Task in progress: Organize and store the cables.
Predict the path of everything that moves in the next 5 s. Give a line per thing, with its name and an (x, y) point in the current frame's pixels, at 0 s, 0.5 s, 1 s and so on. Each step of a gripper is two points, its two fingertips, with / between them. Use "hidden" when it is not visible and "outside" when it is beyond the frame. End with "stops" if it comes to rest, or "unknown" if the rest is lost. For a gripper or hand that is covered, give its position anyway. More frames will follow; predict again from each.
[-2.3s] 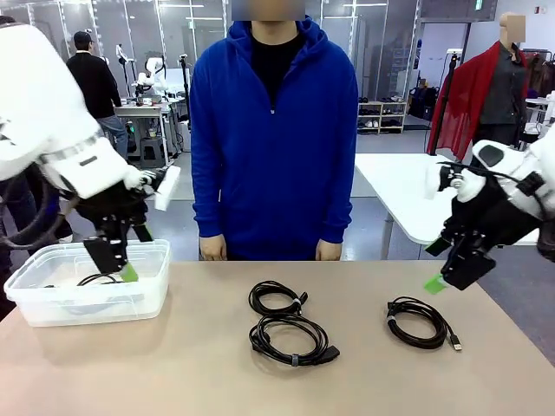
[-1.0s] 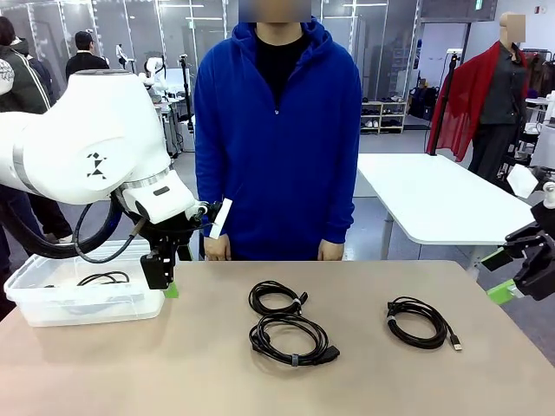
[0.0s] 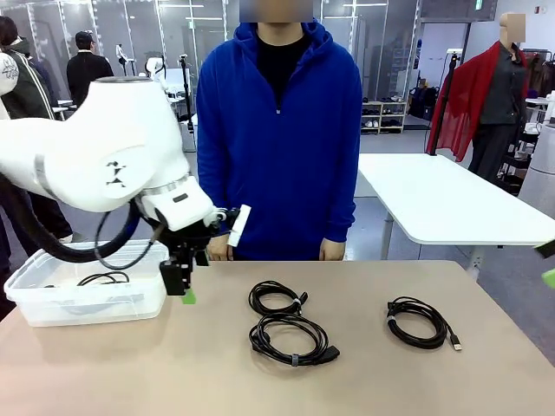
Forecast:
robot's left gripper: (192, 300)/(207, 265) (234, 294)/(247, 262) (266, 302)/(273, 271) (280, 336)/(283, 301) (286, 345)/(287, 311) (288, 351)/(289, 318) (293, 367)/(294, 335) (298, 374)/(298, 347) (291, 378)/(292, 359) (293, 371)/(293, 365) (293, 362)/(294, 357)
robot's right gripper: (545, 255)/(553, 280) outside outside stops

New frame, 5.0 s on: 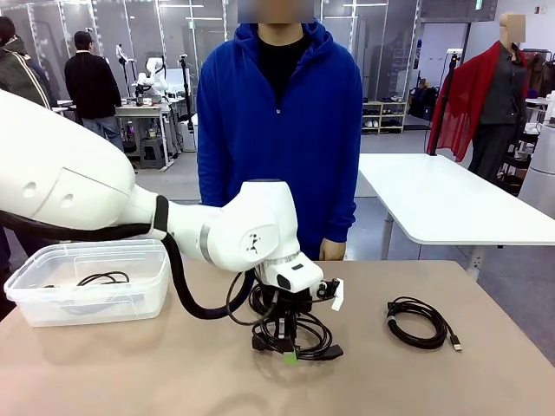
large coiled black cable: (294, 337) (275, 313) (255, 289) (229, 270) (190, 259) (149, 247) (118, 243) (105, 250) (95, 255) (95, 257) (92, 260)
robot's left gripper: (293, 362)/(294, 357) (275, 334)/(277, 329) (250, 303)/(254, 298) (215, 288)/(219, 283) (169, 273)/(174, 268) (133, 261)/(137, 256) (101, 260)/(102, 256) (92, 266)/(92, 263) (98, 268)/(97, 264) (98, 269)/(97, 265) (95, 273)/(94, 269)

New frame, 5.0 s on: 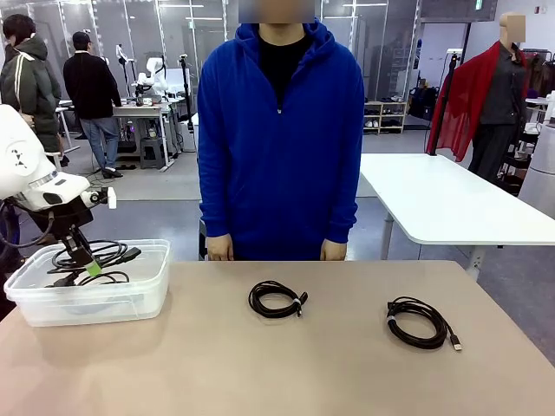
large coiled black cable: (92, 260) (87, 267) (90, 274) (94, 282) (97, 288) stops
robot's left gripper: (95, 273)/(94, 269) (89, 281)/(89, 278) (92, 284)/(88, 272) (94, 280)/(87, 265) (95, 278)/(87, 262) (95, 278)/(87, 262) (95, 278)/(87, 262) (95, 278)/(87, 262) (89, 274)/(81, 257) (84, 274)/(74, 257) (107, 271)/(85, 260)

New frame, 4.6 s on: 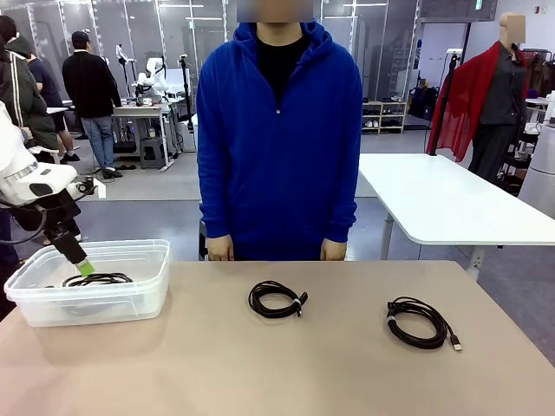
robot's left gripper: (86, 272)/(74, 256) (112, 272)/(88, 261) (110, 273)/(85, 261) (110, 274)/(86, 262) (128, 270)/(101, 256) (193, 270)/(161, 257) (234, 260)/(198, 246) (249, 250)/(214, 234) (248, 251)/(213, 235) (252, 245)/(219, 230) (276, 248)/(246, 239)

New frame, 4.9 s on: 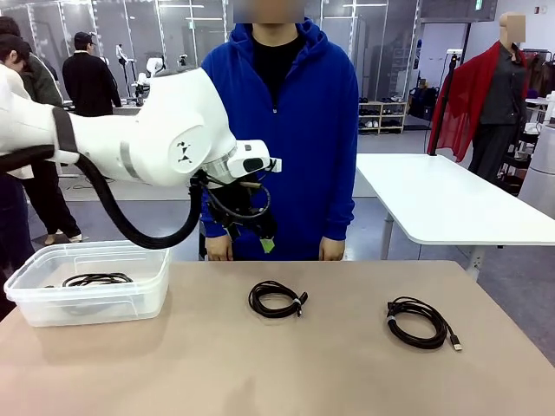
robot's left gripper: (270, 247)/(240, 237) (288, 252)/(259, 248) (299, 259)/(269, 259) (310, 272)/(280, 271) (307, 284)/(277, 281) (309, 291)/(279, 288) (309, 296)/(278, 291) (306, 306)/(277, 298) (297, 308)/(294, 307) stops

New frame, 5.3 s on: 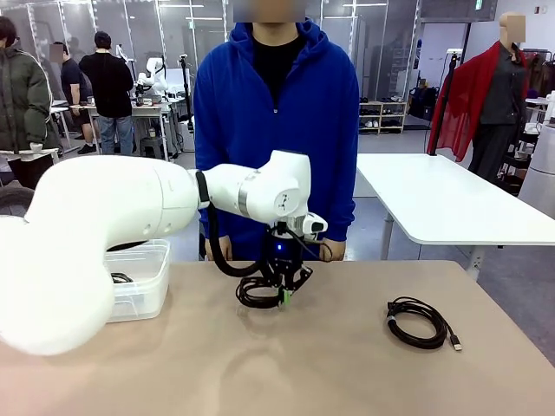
small coiled black cable: (262, 293) (254, 267) (253, 263) (256, 262) (259, 258) (238, 250) (209, 238) (184, 236) (155, 239) (142, 244) (136, 248)
robot's left gripper: (287, 300)/(281, 298) (281, 274)/(275, 271) (280, 273)/(274, 270) (280, 273)/(275, 271) (284, 269)/(278, 266) (260, 265)/(255, 260) (228, 253)/(224, 248) (203, 250)/(199, 245) (167, 255)/(163, 251) (152, 257)/(148, 253) (155, 262)/(150, 258)

